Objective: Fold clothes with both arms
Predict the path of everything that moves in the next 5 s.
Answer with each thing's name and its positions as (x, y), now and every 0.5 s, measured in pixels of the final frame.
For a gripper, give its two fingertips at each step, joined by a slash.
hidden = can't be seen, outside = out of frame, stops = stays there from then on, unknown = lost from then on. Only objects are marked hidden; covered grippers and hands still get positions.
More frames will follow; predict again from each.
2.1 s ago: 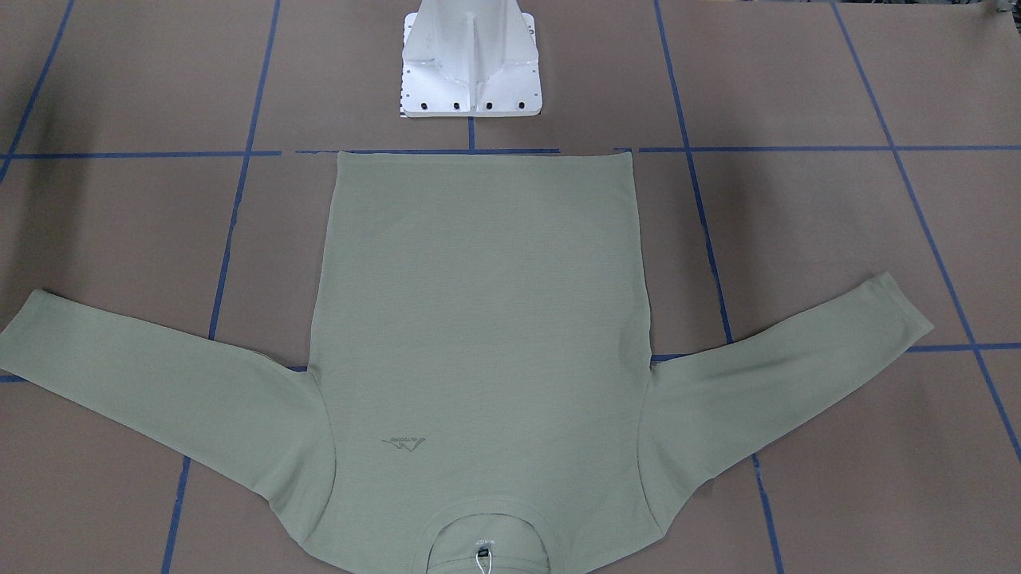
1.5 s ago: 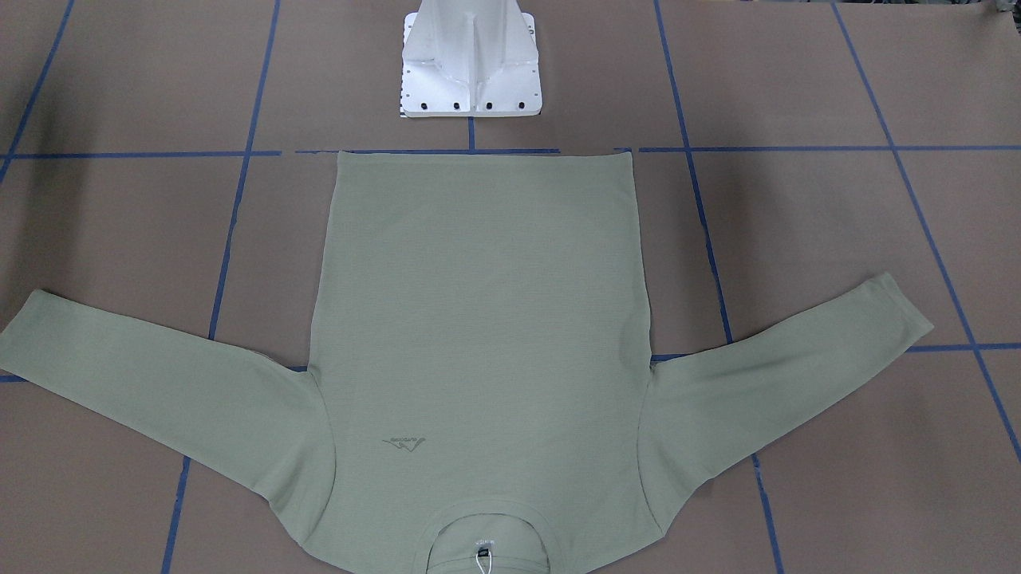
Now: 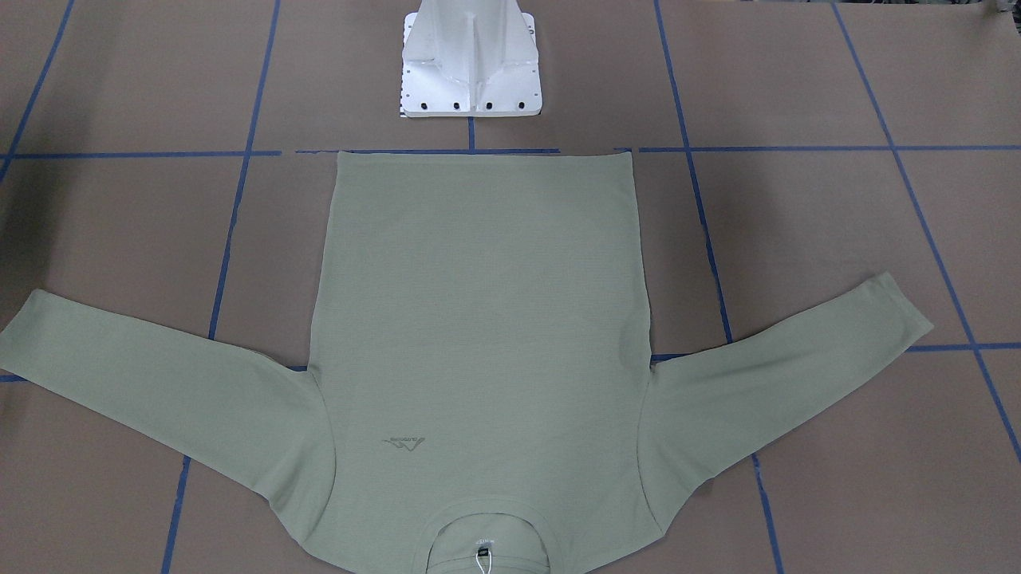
robot's right gripper: outside (4, 335)/outside (17, 338)/outside (18, 342)/outside (23, 344)/outside (23, 346)/outside (22, 343)/outside (21, 343)/outside (20, 344)/outside (12, 350)/(5, 352) (12, 346)/(11, 346)

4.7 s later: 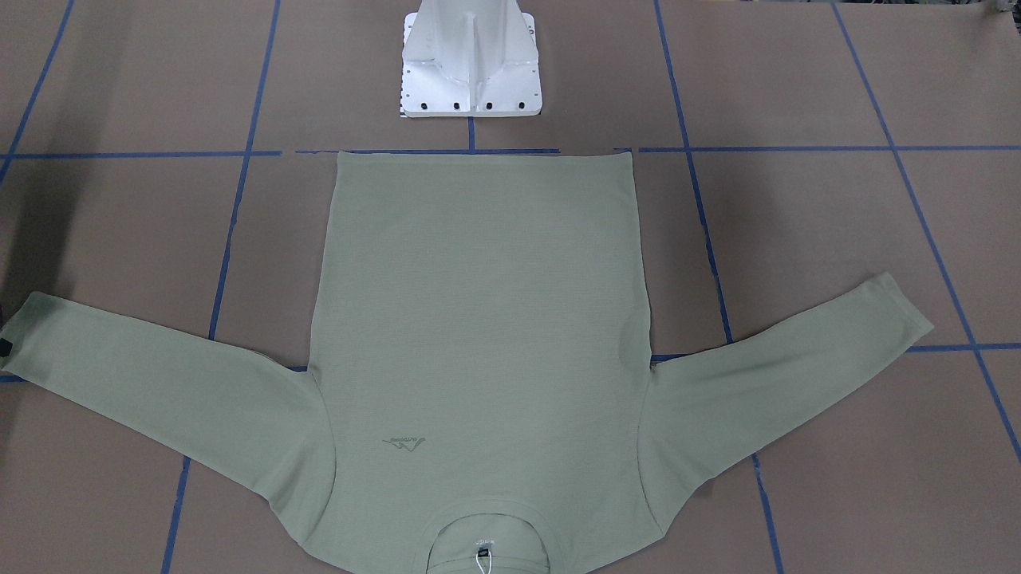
green long-sleeve shirt: (477, 381) (477, 381) (495, 381) (507, 381) (517, 381) (527, 381) stops
robot's left gripper: outside outside outside outside outside outside outside outside outside (985, 309)/(918, 290) (949, 279)/(888, 262)
robot's right gripper: (10, 351)/(9, 352) (15, 334)/(13, 334) (135, 305)/(133, 305) (330, 335)/(328, 334) (497, 365)/(495, 364) (577, 358)/(575, 358) (612, 363)/(608, 362) (663, 361)/(610, 356) (600, 394)/(521, 386) (350, 440)/(258, 447) (188, 414)/(95, 428)

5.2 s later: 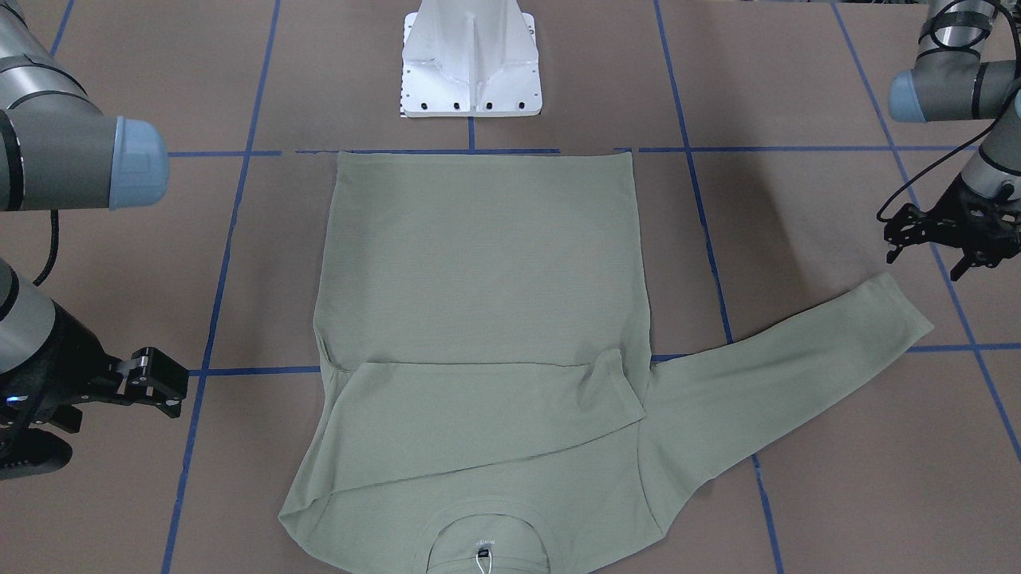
green long-sleeve shirt: (530, 381) (530, 381) (530, 381) (530, 381) (530, 381) (528, 381) (521, 382) (515, 383) (498, 381) (487, 379) (486, 378)
robot's left gripper: (949, 277)/(889, 261) (924, 280)/(870, 262) (913, 284)/(869, 269) (909, 290)/(866, 275) (901, 289)/(864, 276) (882, 285)/(879, 283) (873, 293)/(871, 292) (823, 357)/(821, 357) (660, 361)/(658, 361) (460, 328)/(457, 327) (394, 322)/(392, 321)
robot's right gripper: (175, 408)/(83, 423) (175, 407)/(83, 420) (177, 406)/(85, 420) (178, 406)/(86, 420) (180, 406)/(88, 419) (182, 406)/(91, 419) (174, 406)/(83, 418) (75, 414)/outside (33, 415)/outside stops

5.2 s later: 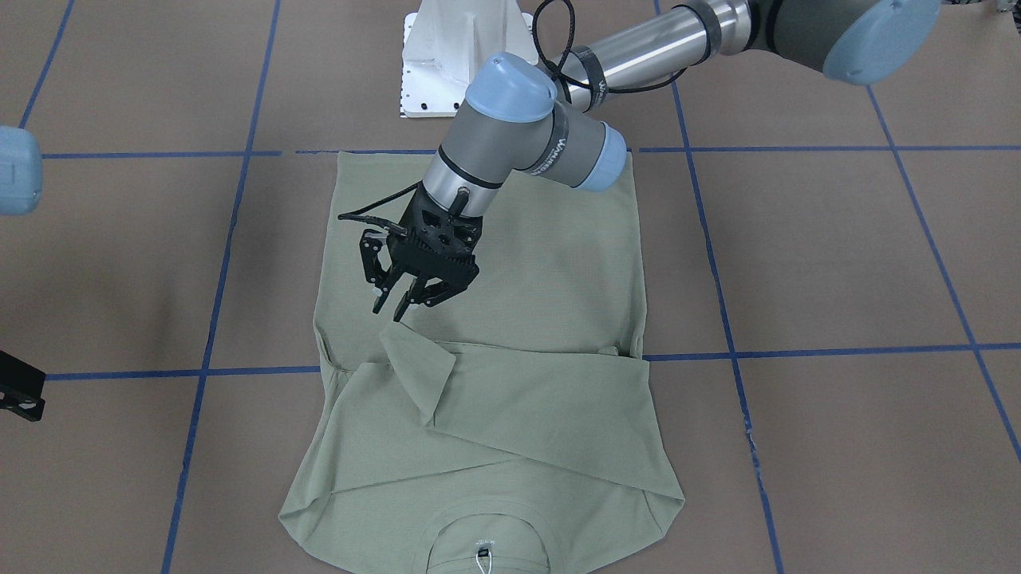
robot's left gripper: (392, 317)/(382, 313) (425, 299)/(367, 272) (575, 330)/(514, 305) (762, 381)/(696, 352) (818, 382)/(754, 348) (824, 380)/(760, 346) stops
robot's right gripper: (37, 411)/outside (104, 407)/(10, 419) (258, 389)/(173, 397) (398, 382)/(322, 382) (457, 373)/(401, 373) (466, 379)/(426, 379) (469, 377)/(435, 379) (464, 379)/(435, 380) (458, 382)/(432, 382) (457, 381)/(434, 381) (445, 380)/(444, 380)

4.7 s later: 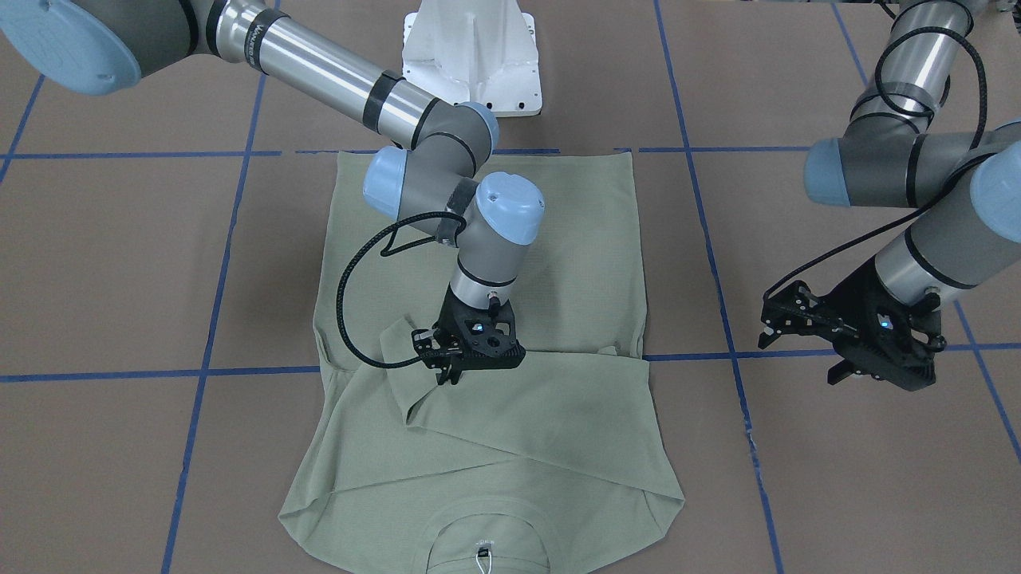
robot's left gripper: (825, 377)/(762, 344) (824, 377)/(761, 345) (822, 377)/(759, 344) (820, 376)/(756, 344) (818, 375)/(754, 343) (819, 356)/(754, 327) (771, 242)/(711, 221) (665, 144)/(615, 129) (630, 136)/(590, 127) (637, 161)/(604, 154) (641, 168)/(608, 163)
robot's right gripper: (454, 381)/(437, 381) (443, 378)/(443, 378) (403, 375)/(403, 375) (344, 398)/(344, 398) (325, 412)/(317, 414) (367, 398)/(317, 410) (351, 300)/(286, 306) (314, 164)/(259, 165) (346, 131)/(298, 130) (364, 139)/(319, 139) (365, 140)/(320, 141)

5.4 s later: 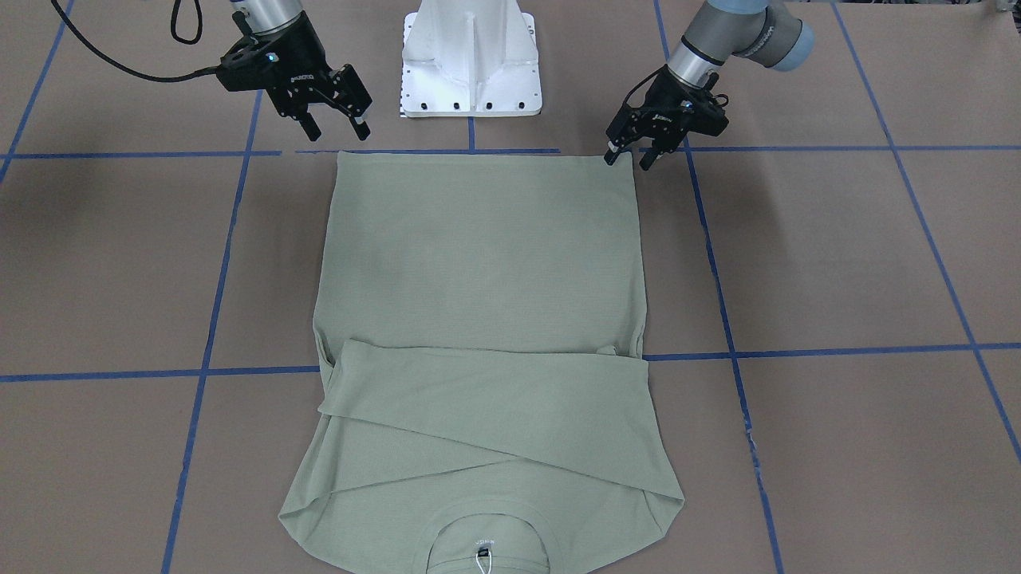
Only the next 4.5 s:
robot's left gripper: (640, 170)/(607, 164) (632, 167)/(602, 161) (628, 166)/(602, 162) (614, 164)/(611, 164) (604, 151)/(602, 151) (596, 141)/(595, 140) stops
robot's right gripper: (366, 140)/(320, 141) (366, 140)/(321, 141) (366, 140)/(321, 141) (365, 140)/(320, 141) (357, 146)/(314, 145) (328, 156)/(293, 150) (332, 162)/(303, 157) (348, 156)/(321, 152) stops

